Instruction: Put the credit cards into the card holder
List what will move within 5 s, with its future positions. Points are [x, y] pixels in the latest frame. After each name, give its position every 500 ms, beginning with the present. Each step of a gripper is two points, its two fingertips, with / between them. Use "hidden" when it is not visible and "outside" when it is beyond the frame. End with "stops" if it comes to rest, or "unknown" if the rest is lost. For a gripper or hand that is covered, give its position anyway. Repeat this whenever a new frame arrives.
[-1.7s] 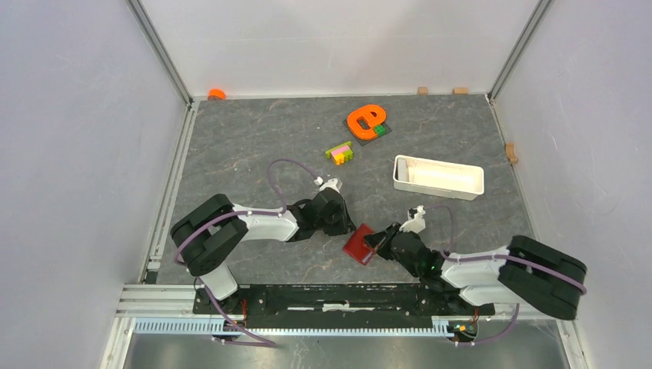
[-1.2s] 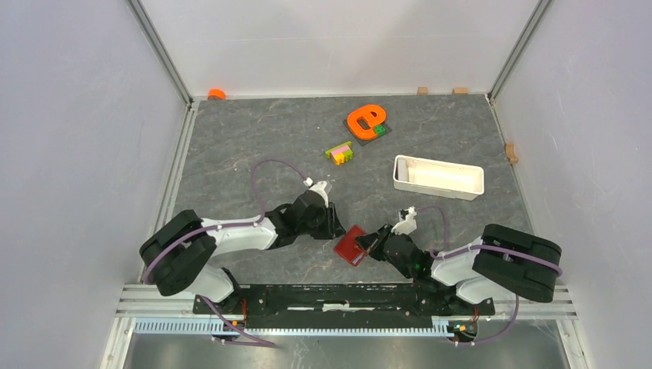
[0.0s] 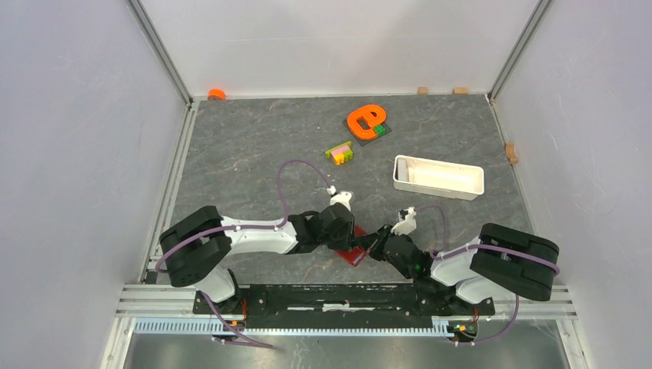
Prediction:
robot's left gripper: [351, 243]/[356, 244] [352, 243]/[355, 244] [354, 243]/[358, 244] [344, 240]/[356, 242] [337, 244]/[348, 246] [344, 252]/[352, 254] [342, 243]/[350, 244] stops
robot's right gripper: [358, 241]/[358, 241] [358, 240]/[358, 240] [364, 238]/[366, 238] [379, 245]/[392, 244] [357, 243]/[373, 243] [362, 241]/[377, 240] [365, 236]/[374, 236] [365, 237]/[371, 237] [370, 240]/[370, 240] [372, 244]/[372, 244] [365, 239]/[365, 239]

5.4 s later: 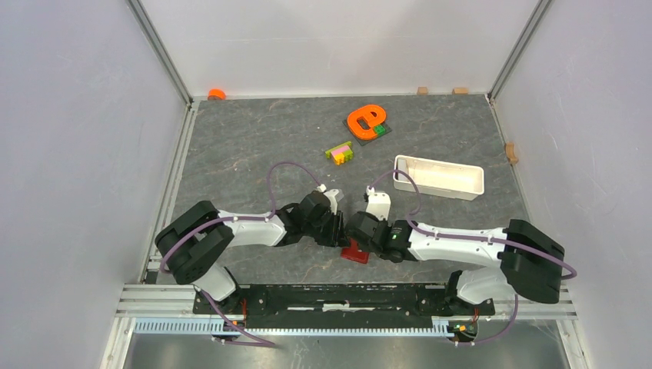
robot's left gripper: [344, 243]/[349, 244] [344, 243]/[349, 244] [344, 243]/[349, 243] [344, 243]/[349, 243] [344, 242]/[349, 243] [344, 242]/[349, 243] [344, 242]/[349, 243] [344, 242]/[349, 243] [344, 242]/[349, 243] [344, 242]/[349, 243] [330, 234]/[348, 236]
robot's right gripper: [362, 238]/[362, 238] [362, 238]/[362, 238] [361, 238]/[361, 238] [362, 238]/[362, 238] [361, 239]/[361, 239] [362, 238]/[362, 238] [362, 237]/[362, 237] [361, 237]/[361, 237] [361, 239]/[361, 239] [361, 239]/[361, 239] [363, 234]/[375, 234]

